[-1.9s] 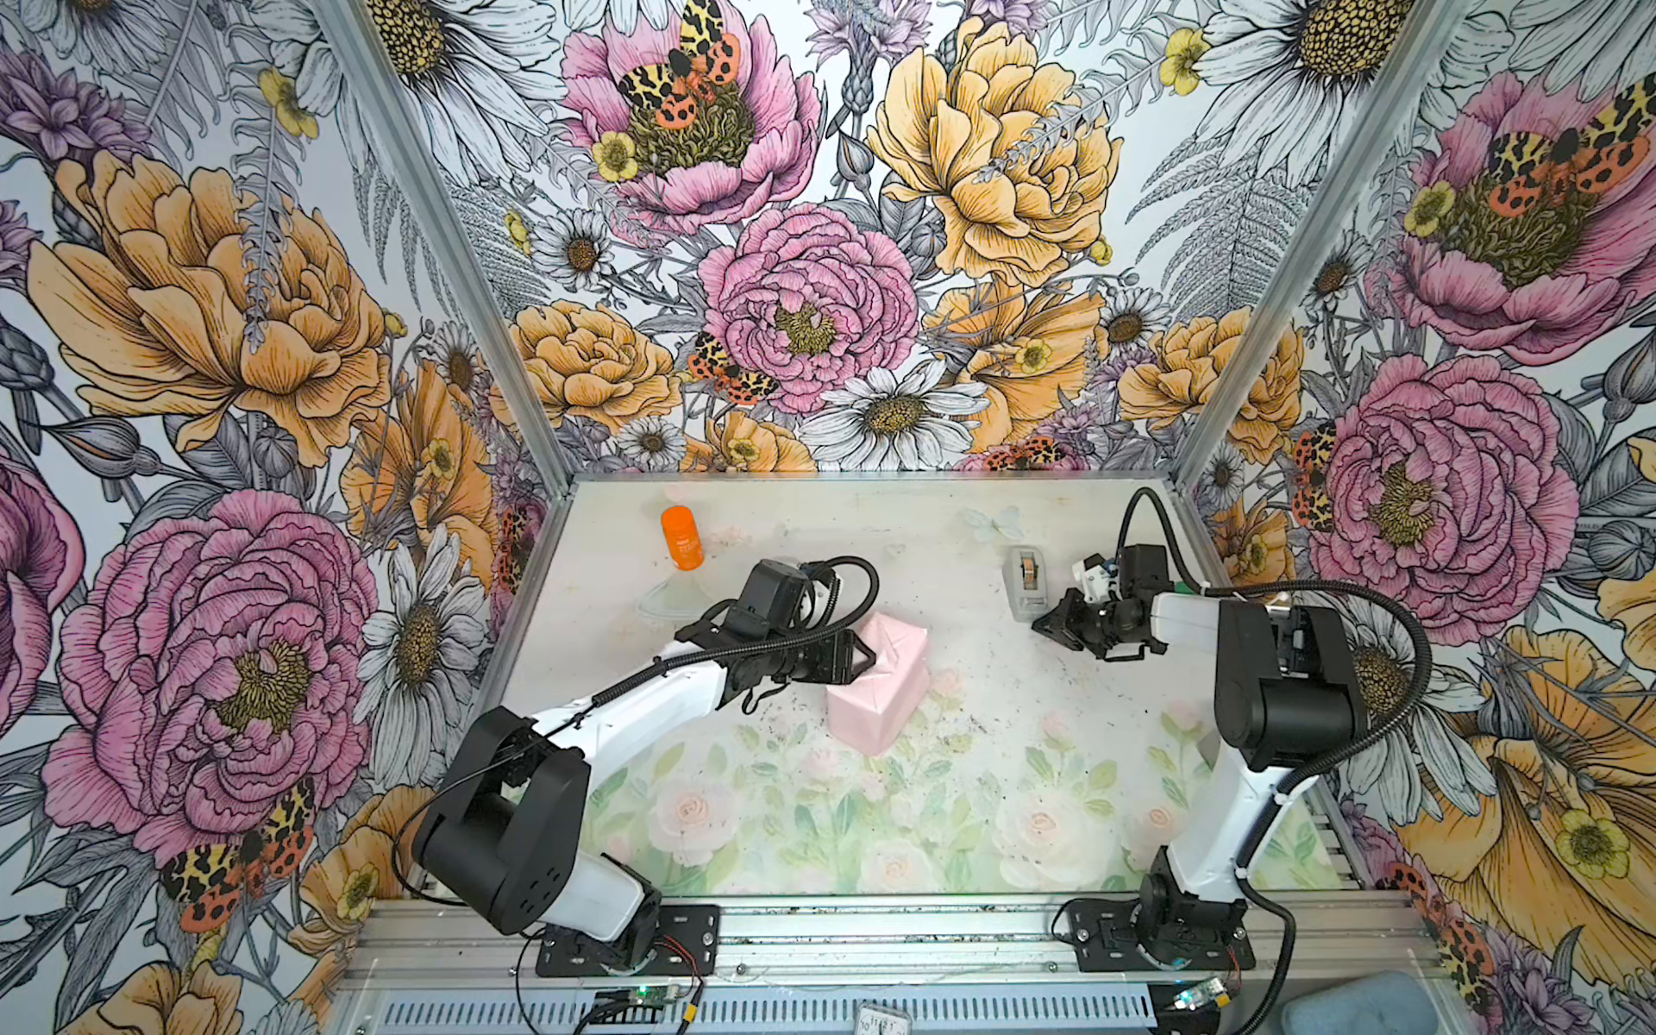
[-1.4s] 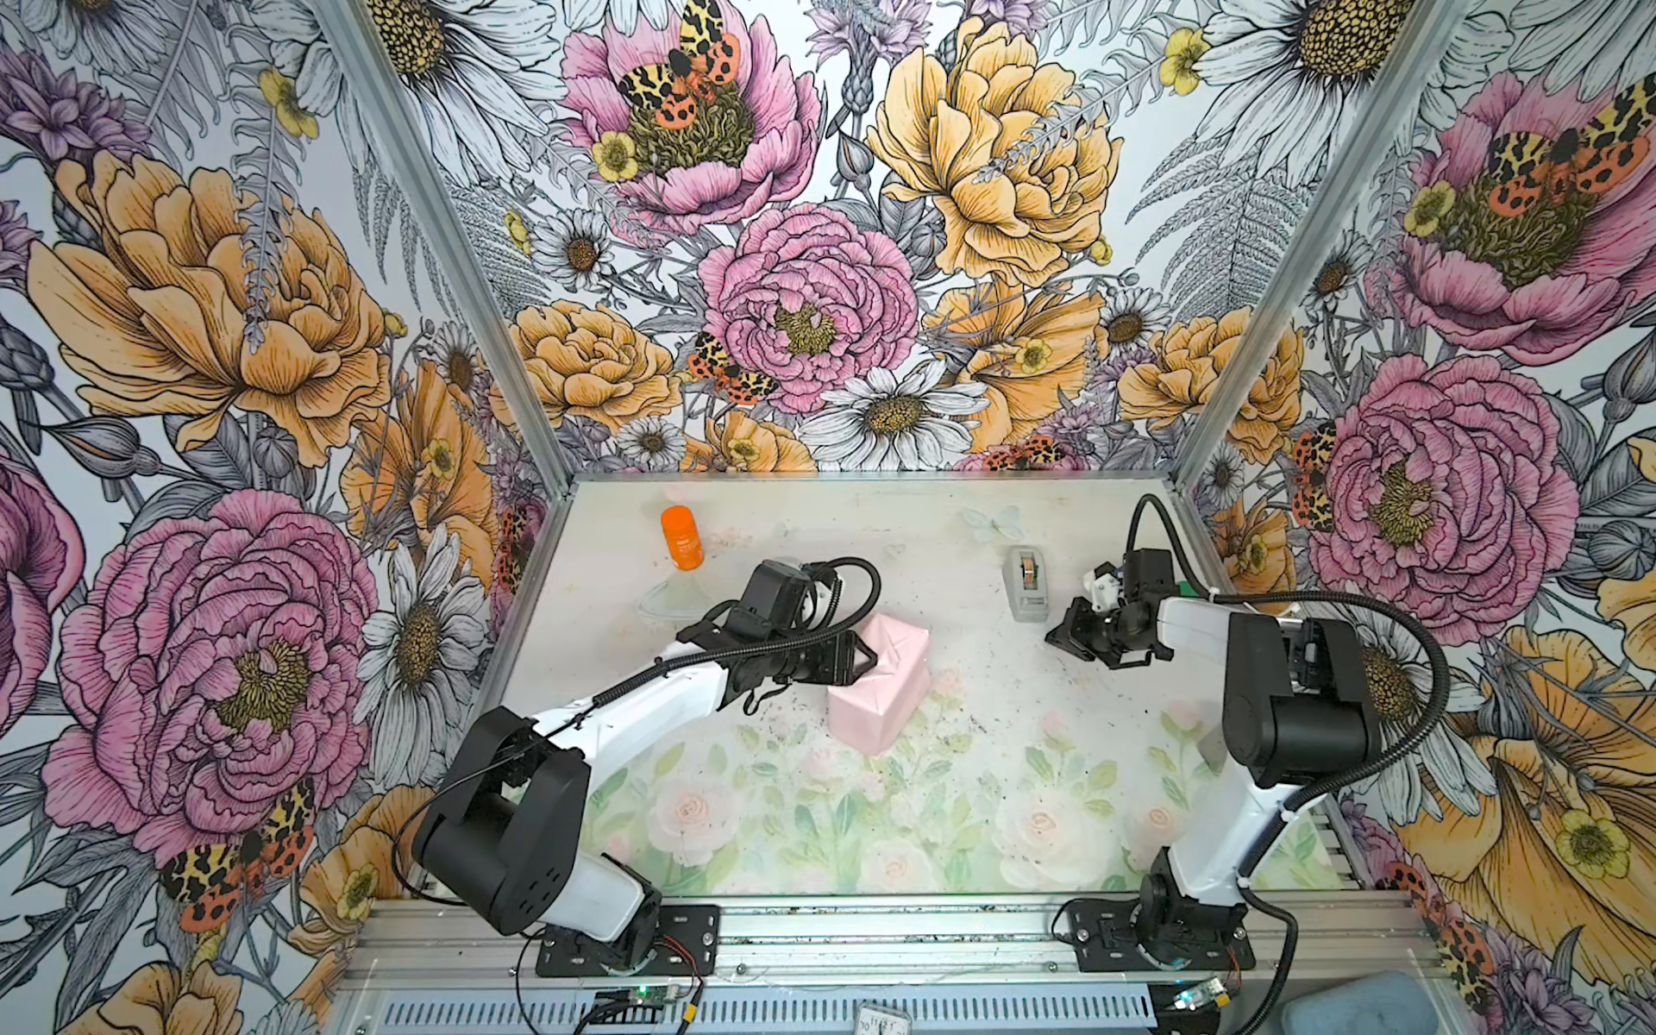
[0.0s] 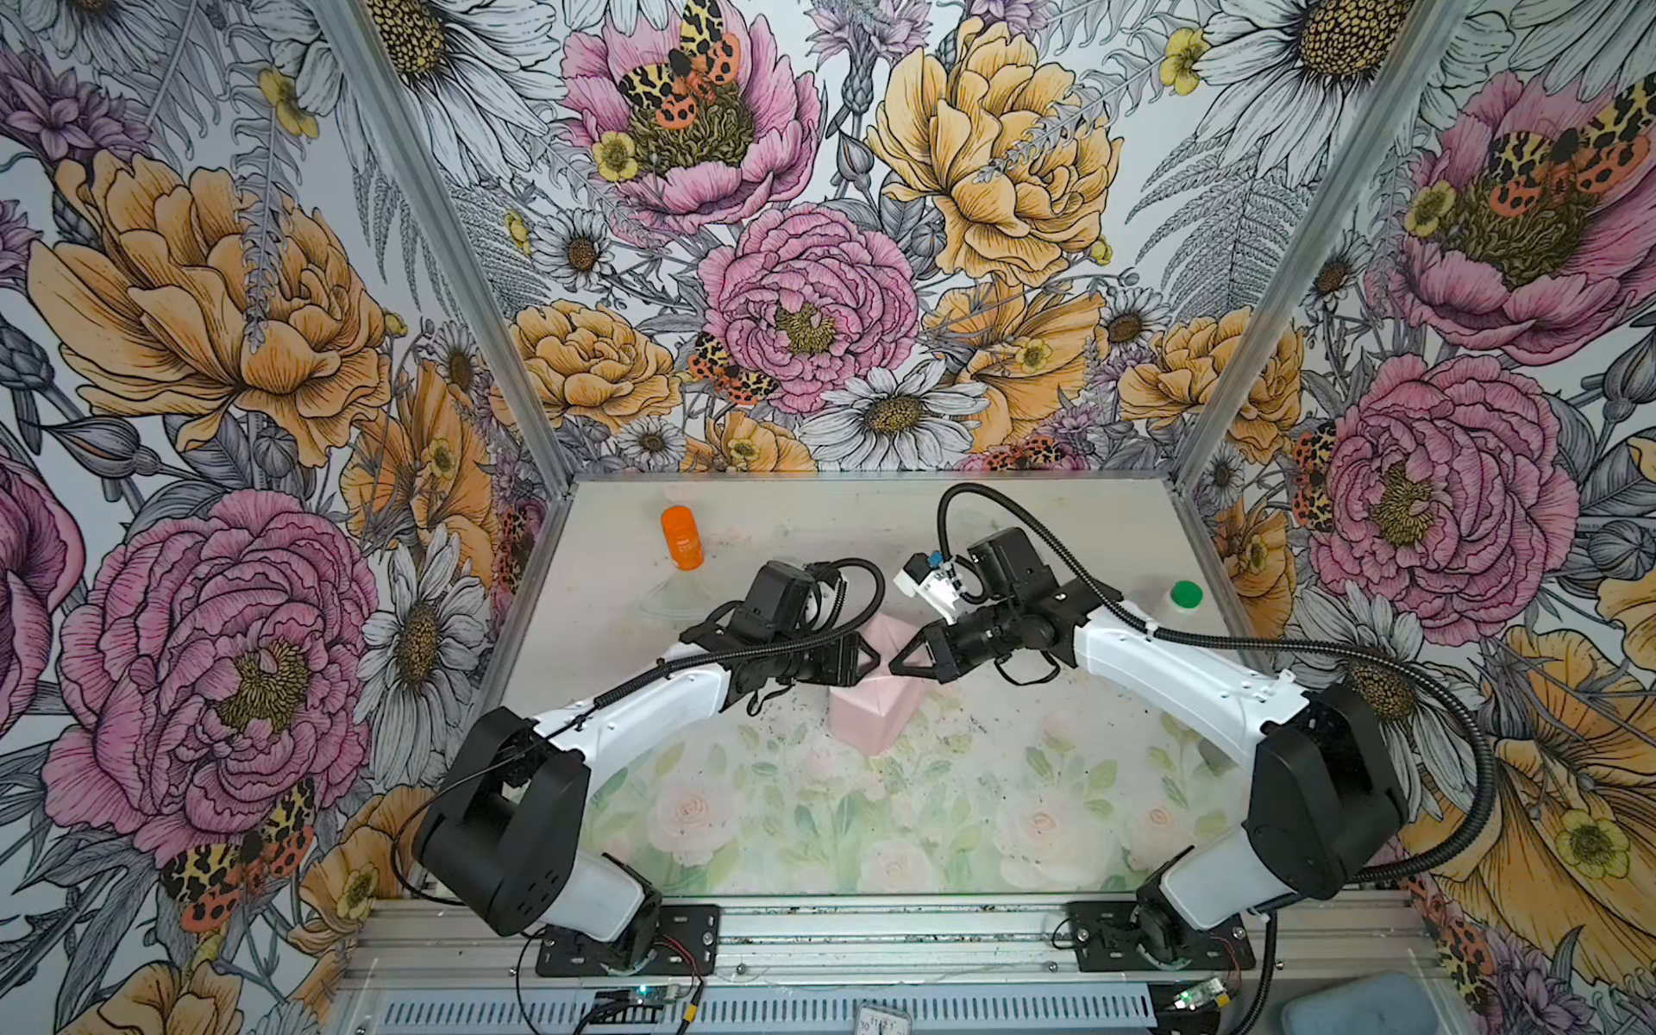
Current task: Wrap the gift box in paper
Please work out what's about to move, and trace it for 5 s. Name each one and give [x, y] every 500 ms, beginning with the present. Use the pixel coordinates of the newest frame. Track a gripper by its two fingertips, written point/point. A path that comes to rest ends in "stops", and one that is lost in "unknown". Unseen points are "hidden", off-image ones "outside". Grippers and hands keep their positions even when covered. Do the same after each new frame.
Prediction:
robot's left gripper: [848, 660]/[878, 662] [848, 659]/[878, 662] [847, 659]/[877, 661] [862, 630]/[877, 633] [889, 644]/[889, 645] stops
robot's right gripper: [892, 667]/[893, 667] [895, 676]/[896, 676] [896, 671]/[897, 671] [899, 673]/[900, 673] [901, 676]/[901, 676] [900, 676]/[900, 676] [898, 676]/[899, 676] [899, 677]/[904, 678] [908, 687]/[909, 687] stops

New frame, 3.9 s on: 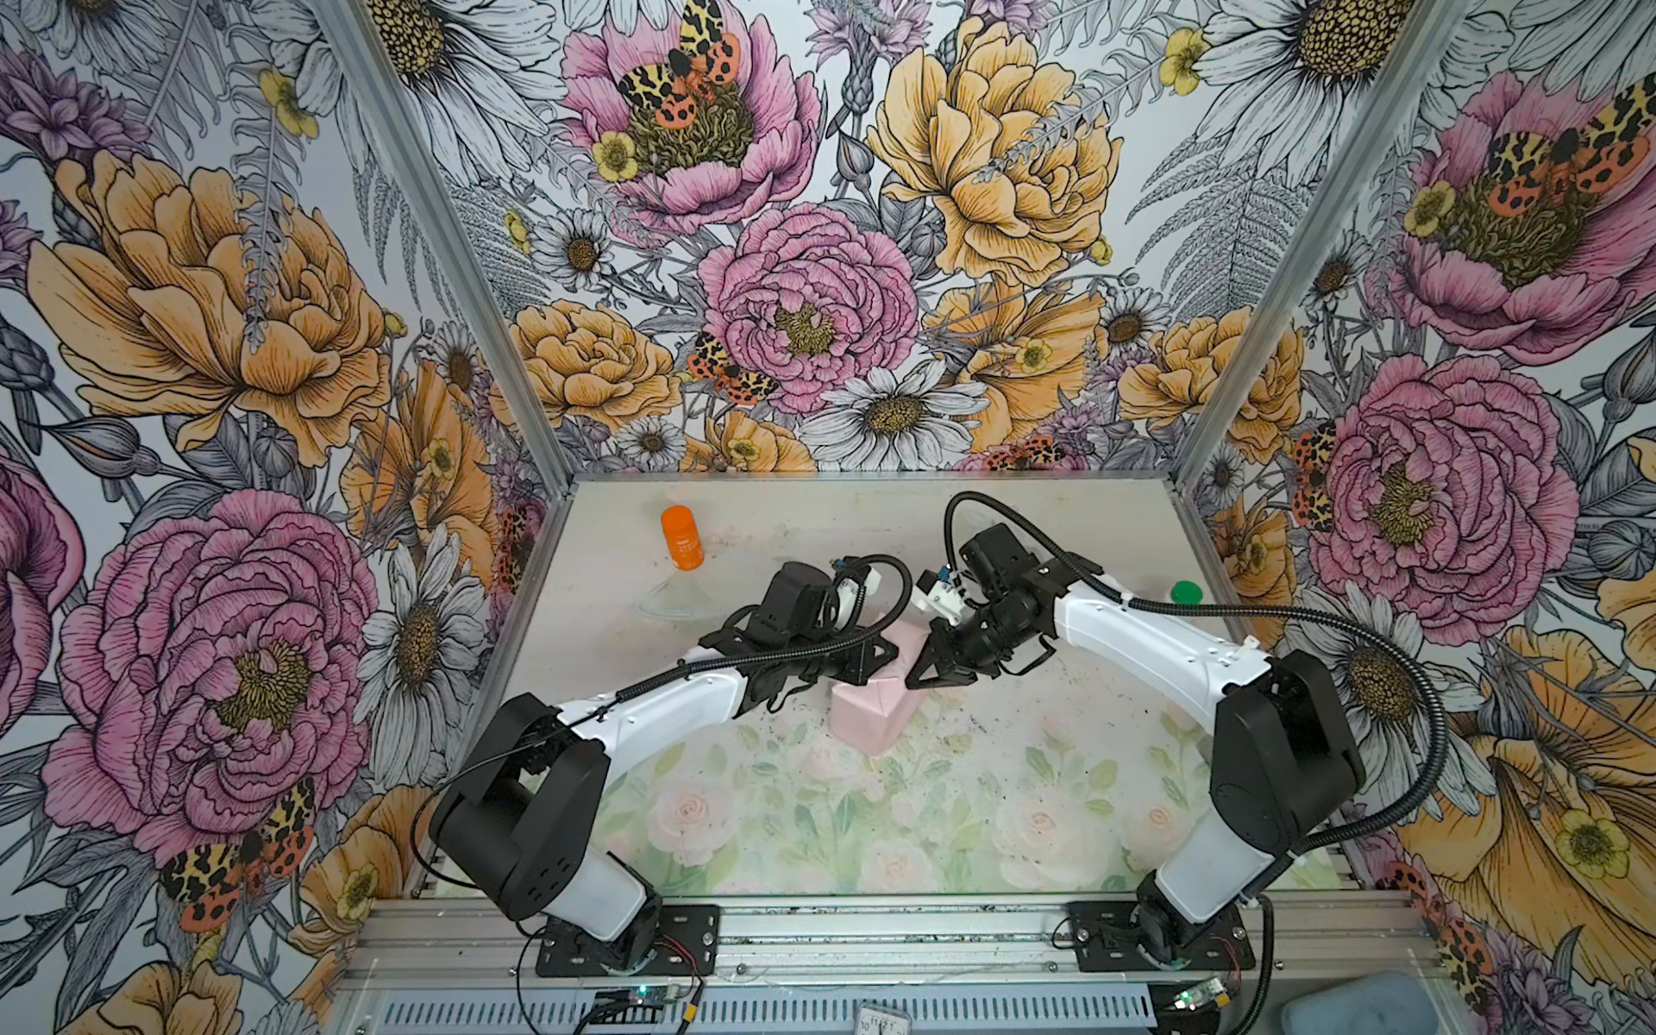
robot's right gripper: [908, 686]/[909, 686] [910, 688]/[913, 688] [911, 687]/[915, 687] [924, 662]/[946, 662] [898, 670]/[900, 670] [898, 672]/[898, 672] [899, 660]/[907, 660] [896, 659]/[897, 659] [902, 652]/[909, 651] [908, 657]/[918, 657] [923, 668]/[941, 669]

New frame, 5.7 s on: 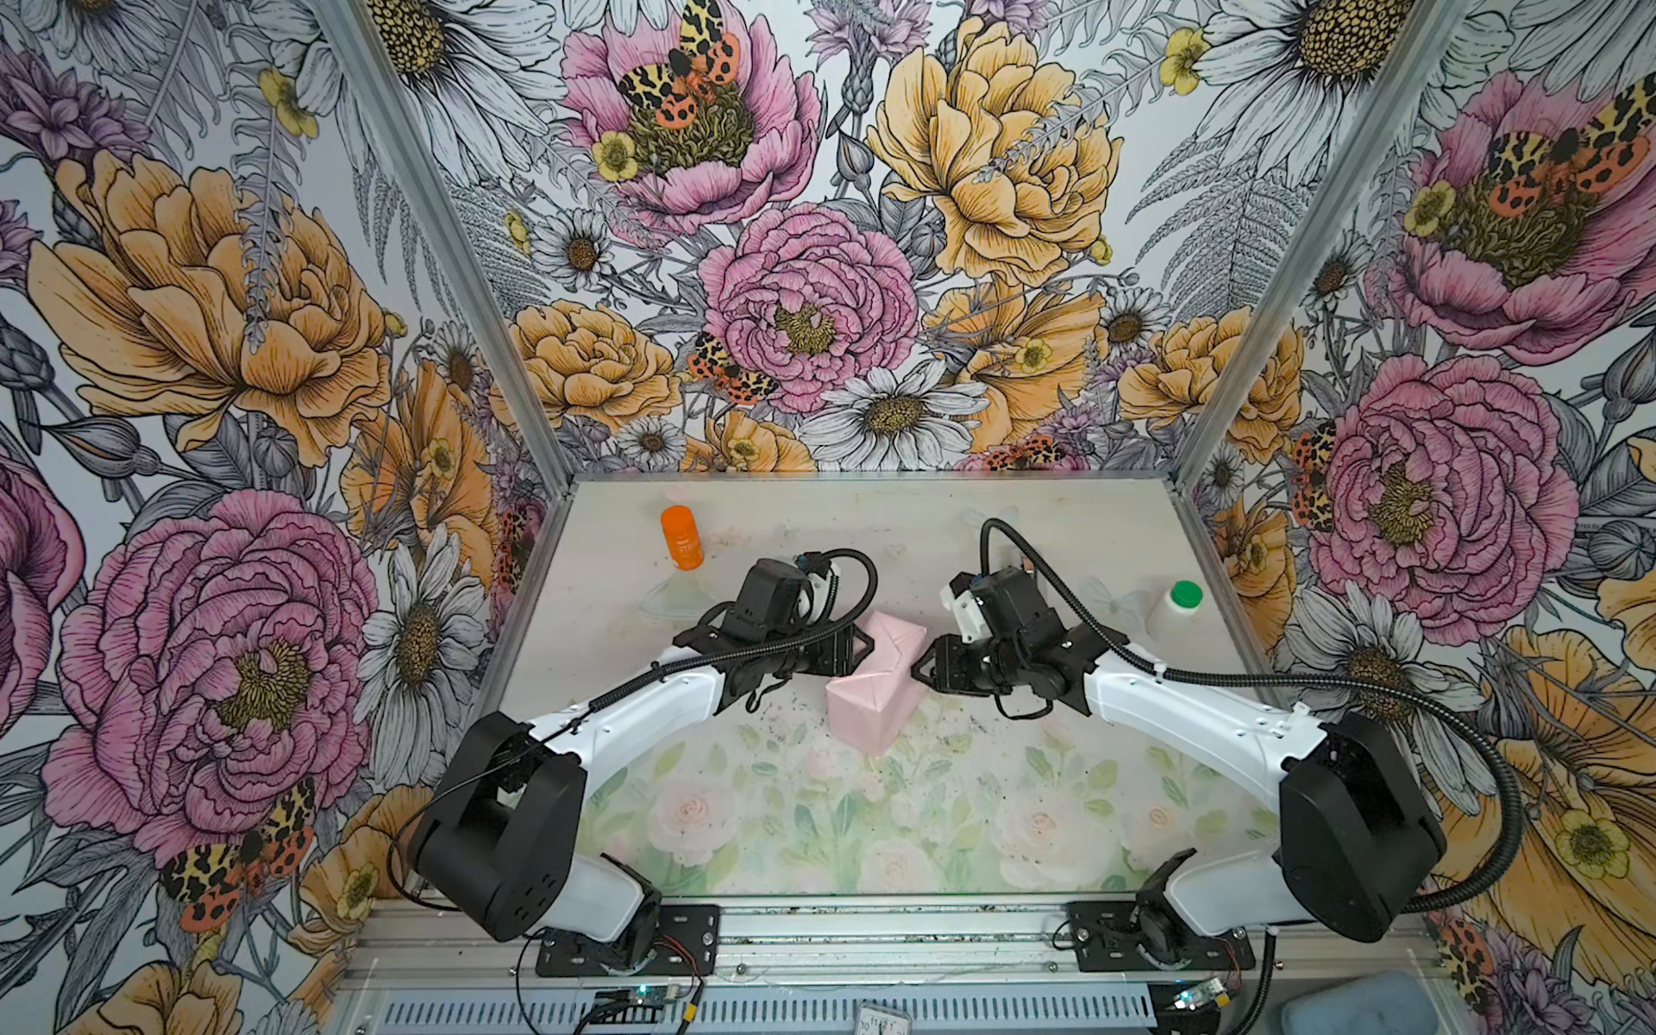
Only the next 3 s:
pink wrapped gift box: [877, 683] [853, 668] [814, 655] [816, 651] [842, 654] [860, 656] [879, 659]
robot's left gripper: [841, 643]/[872, 645] [814, 632]/[844, 631] [729, 603]/[779, 592] [746, 636]/[791, 622] [823, 652]/[870, 647] [666, 599]/[734, 593] [609, 631]/[675, 619]
robot's right gripper: [912, 672]/[931, 674] [918, 668]/[938, 670] [922, 659]/[948, 663] [917, 656]/[944, 660] [961, 643]/[988, 650] [1049, 610]/[1110, 629] [1086, 610]/[1152, 622]

